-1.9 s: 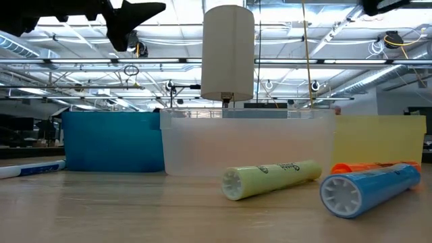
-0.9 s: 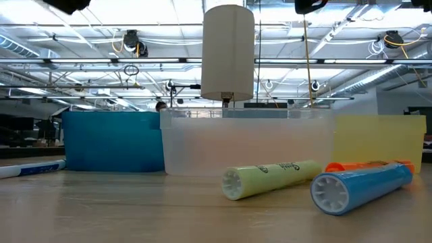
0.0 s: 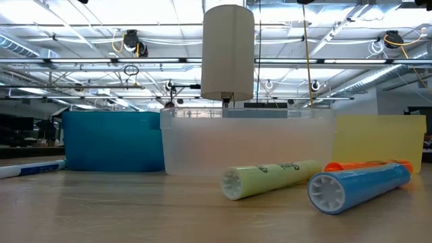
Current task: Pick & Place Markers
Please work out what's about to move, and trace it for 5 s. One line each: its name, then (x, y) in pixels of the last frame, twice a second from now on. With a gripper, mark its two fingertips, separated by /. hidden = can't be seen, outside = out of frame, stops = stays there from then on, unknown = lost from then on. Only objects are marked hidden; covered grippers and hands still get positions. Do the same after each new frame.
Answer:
orange highlighter: hidden hidden hidden hidden hidden hidden (183, 30) (151, 88) hidden hidden hidden
robot's left gripper: outside outside outside outside outside outside (183, 11)/(187, 7) (160, 104)/(165, 101) (155, 112)/(167, 105) (202, 8)/outside outside
robot's right gripper: outside outside outside outside outside outside outside outside outside (396, 152)/(356, 145) (396, 175)/(363, 163)

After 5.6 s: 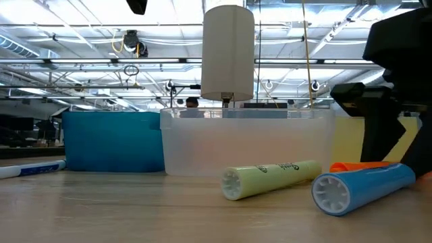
orange highlighter: (382, 171) (394, 152) (387, 64) (371, 1) (358, 0) hidden hidden hidden hidden hidden hidden
blue highlighter: (362, 188) (383, 190) (410, 201) (427, 209) hidden hidden hidden hidden (288, 188) (279, 185) (303, 190)
robot's right gripper: (399, 209)/(371, 197) (411, 187)/(399, 184) (366, 57)/(357, 59) outside outside outside outside outside outside outside outside

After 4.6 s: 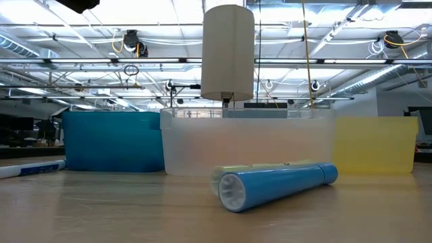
orange highlighter: hidden hidden hidden hidden hidden hidden (173, 25) (131, 72) (119, 91) hidden hidden
blue highlighter: (277, 185) (310, 191) (358, 202) (407, 213) hidden hidden (310, 190) (277, 183) (296, 187) (336, 195) (386, 209)
robot's left gripper: outside outside outside outside outside outside (187, 1)/outside (144, 73)/(149, 71) (135, 110)/(141, 109) (178, 51)/(188, 30) outside
robot's right gripper: outside outside outside outside outside outside outside outside outside outside/(411, 96) outside/(358, 183)

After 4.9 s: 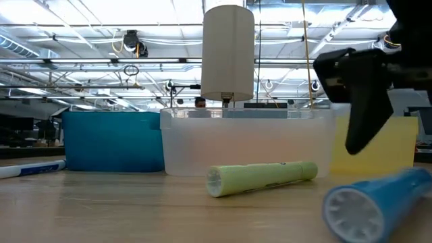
blue highlighter: (375, 205) (429, 225) (414, 174) (385, 100) (346, 11) (325, 6) (306, 3) (304, 3) hidden (184, 37) (148, 64)
robot's left gripper: outside outside outside outside outside outside outside outside outside outside (164, 44)/(167, 40)
robot's right gripper: outside/(348, 171) outside outside outside (328, 1)/(325, 4) outside outside outside outside/(269, 1) outside/(299, 3) outside

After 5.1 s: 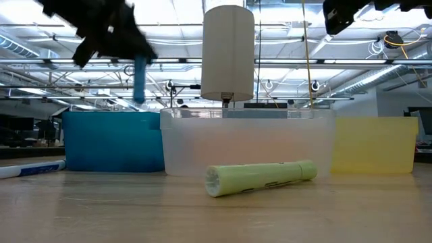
blue highlighter: (140, 71) (130, 94) hidden hidden hidden hidden hidden hidden hidden hidden hidden
pale yellow highlighter: (261, 177) (261, 177) (261, 177) (261, 177) (259, 177) (248, 175) (241, 173) (242, 173) (259, 176) (341, 155) (406, 10)
robot's left gripper: (153, 64)/(157, 60) (149, 87)/(154, 83) (146, 94)/(154, 87) (145, 94)/(158, 85) (145, 94)/(158, 84) (150, 90)/(163, 79) (152, 89)/(164, 77) (153, 87)/(166, 76) (153, 87)/(166, 76) (153, 88)/(165, 76) (180, 46)/(189, 30)
robot's right gripper: outside outside outside (326, 20)/(302, 31) (322, 118)/(279, 106) (279, 183)/(252, 163) (278, 182)/(255, 163) (269, 182)/(250, 163) (274, 215)/(257, 197) (343, 220)/(329, 215) outside

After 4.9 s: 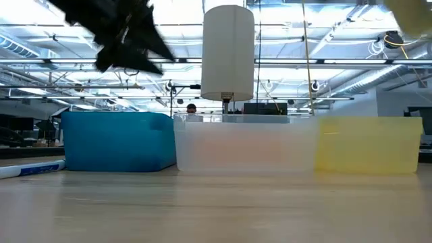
pale yellow highlighter: (413, 12) (378, 1) (373, 2) (381, 1) (374, 2) (349, 11) (262, 47) (176, 83) (147, 99) hidden hidden
robot's left gripper: (168, 69)/(178, 56) outside outside outside outside outside outside (178, 65)/(181, 61) (164, 93)/(172, 84) (114, 0)/outside outside
robot's right gripper: outside outside outside outside outside outside outside/(310, 4) outside/(307, 6) outside/(308, 11) outside/(306, 16) (319, 1)/(300, 20)

